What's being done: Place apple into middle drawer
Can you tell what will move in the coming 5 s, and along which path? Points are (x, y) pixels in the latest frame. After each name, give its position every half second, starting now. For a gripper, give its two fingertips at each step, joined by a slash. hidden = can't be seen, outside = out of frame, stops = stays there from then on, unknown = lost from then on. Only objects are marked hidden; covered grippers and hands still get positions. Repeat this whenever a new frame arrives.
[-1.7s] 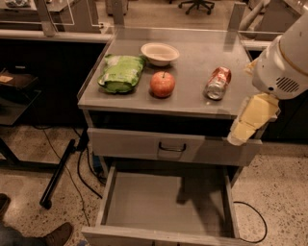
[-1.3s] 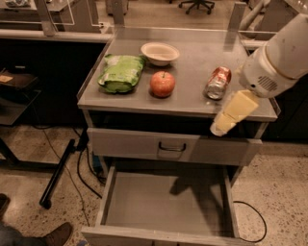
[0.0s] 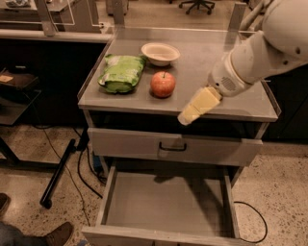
robot gripper with yellow fingers: (182, 122)/(210, 74) (168, 115)/(194, 71) (157, 114)/(180, 72) (151, 112)/(169, 72) (153, 107)/(168, 68) (159, 103)/(174, 64) (161, 103)/(176, 66) (158, 104)/(174, 68) (155, 103)/(171, 68) (153, 102)/(168, 69) (153, 100)/(166, 71)

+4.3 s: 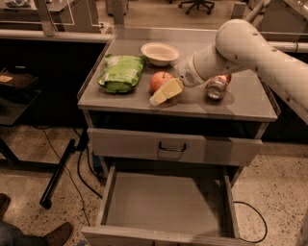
red apple: (163, 85) (163, 84) (163, 83) (163, 83) (163, 83) (161, 83) (162, 82) (170, 84) (178, 86) (182, 112) (187, 137)
robot gripper with yellow fingers: (153, 102)/(168, 69) (153, 101)/(167, 70) (154, 98)/(164, 74) (154, 96)/(162, 76) (154, 96)/(162, 76) (153, 97)/(161, 76) (154, 97)/(162, 75) (160, 101)/(170, 77) (166, 104)/(176, 79) (170, 129)/(179, 105) (174, 154)/(181, 132)

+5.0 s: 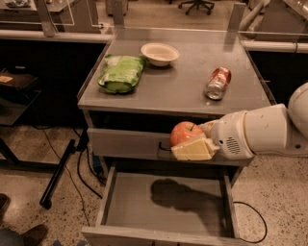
red apple: (187, 137) (185, 152) (182, 167) (179, 175) (175, 183) (171, 189) (167, 192) (165, 194) (164, 196) (162, 197) (160, 197)
robot gripper with yellow fingers: (174, 154)/(181, 132) (172, 167)/(179, 147) (170, 180)/(176, 163) (167, 187)/(172, 171) (163, 193)/(168, 179) (160, 198)/(164, 185) (156, 200)/(160, 187) (153, 201)/(157, 189) (153, 202)/(157, 190) (151, 203)/(155, 192) (149, 202)/(153, 192)

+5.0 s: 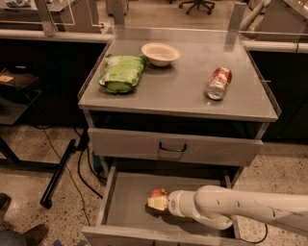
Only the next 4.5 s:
robot gripper with yellow fingers: (149, 202)/(153, 192) (147, 202)/(151, 192) (147, 203)/(151, 193) (147, 205)/(151, 195) (147, 206)/(151, 196) stops

